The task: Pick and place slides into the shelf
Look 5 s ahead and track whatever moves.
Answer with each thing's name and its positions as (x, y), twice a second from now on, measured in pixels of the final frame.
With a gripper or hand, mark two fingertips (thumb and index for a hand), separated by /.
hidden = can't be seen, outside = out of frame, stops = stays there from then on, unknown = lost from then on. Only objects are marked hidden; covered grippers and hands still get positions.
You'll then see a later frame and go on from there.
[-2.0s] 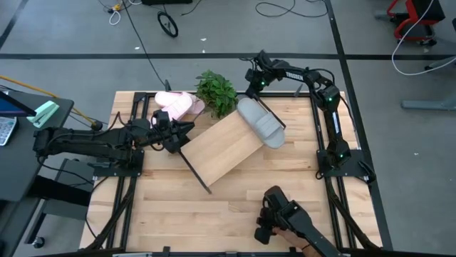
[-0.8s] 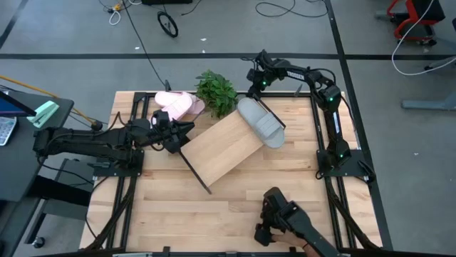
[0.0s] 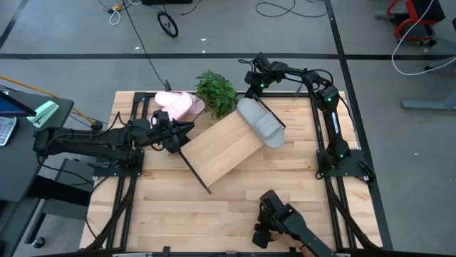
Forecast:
robot's right gripper: (245, 98)/(246, 96) (244, 97)/(244, 97) (241, 96)/(241, 96) (239, 93)/(239, 93) (239, 84)/(239, 84) (245, 87)/(246, 86) (244, 89)/(246, 84) (246, 92)/(248, 88) (245, 95)/(247, 90) (249, 88)/(251, 83) (246, 70)/(249, 65)

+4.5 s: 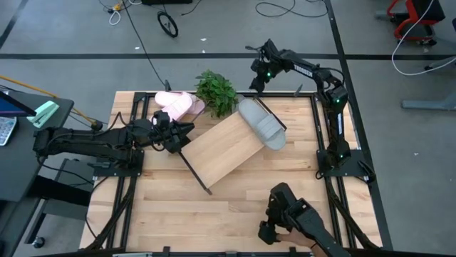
hand on the right: (276, 237)/(275, 224) (274, 238)/(274, 224) (272, 238)/(273, 224) (271, 239)/(273, 224) (265, 235)/(269, 220) (260, 235)/(265, 220) (259, 239)/(262, 225) (257, 242)/(260, 228) (256, 245)/(258, 231) (255, 244)/(258, 232) (256, 241)/(258, 231)
robot's left gripper: (194, 124)/(195, 126) (193, 125)/(195, 127) (188, 108)/(190, 110) (184, 95)/(186, 97) (174, 83)/(177, 86) stops
robot's right gripper: (249, 88)/(251, 83) (246, 70)/(249, 65) (245, 72)/(248, 67) (246, 77)/(251, 75) (240, 66)/(245, 65) (243, 83)/(247, 81) (240, 95)/(245, 93) (241, 98)/(245, 95) (238, 101)/(243, 98) (239, 106)/(242, 104) (241, 104)/(241, 104)

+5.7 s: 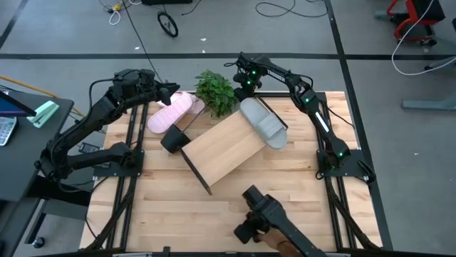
gray slide sandal: (243, 113) (242, 111) (240, 107) (240, 98) (242, 89) (247, 78) (248, 53) (244, 44) (243, 91) (245, 106) (247, 122)
hand on the right: (256, 237)/(258, 226) (258, 233)/(259, 223) (261, 231)/(260, 220) (258, 224)/(261, 213) (260, 217)/(266, 206) (266, 208)/(273, 199) (272, 199)/(282, 193) (289, 234)/(299, 223) outside outside outside
robot's left gripper: (176, 84)/(180, 86) (176, 86)/(180, 87) (176, 86)/(180, 88) (176, 86)/(180, 88) (176, 86)/(180, 88) (176, 86)/(180, 88) (176, 86)/(180, 88) (177, 88)/(181, 90) (179, 90)/(182, 93) (187, 113)/(187, 118) (189, 119)/(188, 124)
robot's right gripper: (241, 100)/(241, 99) (240, 97)/(240, 97) (243, 93)/(244, 93) (243, 80)/(244, 80) (244, 73)/(245, 73) (252, 60)/(253, 60) (261, 35)/(261, 35) (256, 23)/(257, 23) (246, 65)/(246, 65) (246, 80)/(246, 80) (238, 98)/(239, 98)

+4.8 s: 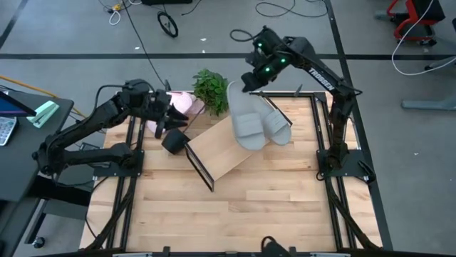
gray slide sandal: (246, 116) (248, 132) (250, 132) stops
robot's left gripper: (189, 119)/(188, 124) (189, 119)/(188, 124) (189, 119)/(188, 124) (189, 119)/(188, 124) (189, 119)/(188, 124) (189, 119)/(188, 124) (189, 119)/(188, 123) (189, 116)/(189, 121) (185, 109)/(186, 113) (177, 96)/(179, 99) (179, 97)/(182, 99)
robot's right gripper: (243, 91)/(243, 91) (238, 111)/(238, 110) (238, 112)/(238, 112) (238, 111)/(238, 111) (239, 113)/(240, 113) (238, 115)/(240, 112) (240, 113)/(243, 108) (247, 113)/(250, 109) (244, 118)/(246, 112) (242, 111)/(244, 106) (236, 101)/(237, 96)

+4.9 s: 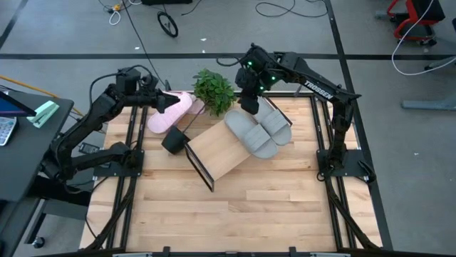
pink slide sandal: (170, 114) (170, 114) (170, 114) (170, 114) (170, 114) (170, 114) (170, 114) (170, 116) (170, 114) (171, 98) (177, 79)
robot's left gripper: (178, 98)/(180, 100) (176, 86)/(179, 88) (167, 93)/(170, 97) (168, 99)/(172, 103) (169, 99)/(175, 103) (171, 101)/(176, 104) (172, 105)/(177, 108) (173, 108)/(173, 109) (171, 104)/(172, 104) (168, 90)/(168, 90) (171, 69)/(171, 69)
robot's right gripper: (238, 103)/(239, 97) (235, 99)/(237, 94) (233, 97)/(234, 92) (233, 97)/(234, 92) (233, 97)/(234, 92) (233, 97)/(234, 91) (233, 96)/(234, 91) (233, 95)/(234, 90) (233, 95)/(234, 90) (232, 95)/(234, 90) (219, 80)/(221, 74)

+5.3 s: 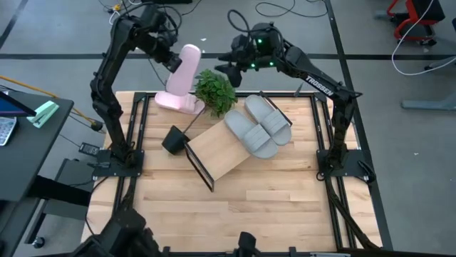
pink slide sandal: (183, 71) (191, 74) (196, 76) (198, 75) (199, 68) (203, 82) (206, 106) (208, 120) (211, 121) (213, 123) (214, 124)
robot's left gripper: (177, 65)/(177, 65) (187, 68)/(187, 68) (191, 69)/(191, 69) (192, 69)/(192, 69) (185, 60)/(187, 63) (171, 41)/(174, 44) (172, 42)/(174, 45) (180, 51)/(182, 53) (182, 54)/(183, 55) (180, 57)/(181, 59) (180, 57)/(181, 59)
robot's right gripper: (215, 68)/(218, 59) (210, 66)/(216, 57) (209, 64)/(214, 55) (210, 65)/(210, 63) (210, 62)/(211, 60) (214, 91)/(213, 88) (214, 115)/(213, 112) (215, 131)/(214, 128) (219, 134)/(217, 131) (222, 136)/(220, 133) (232, 145)/(231, 143)

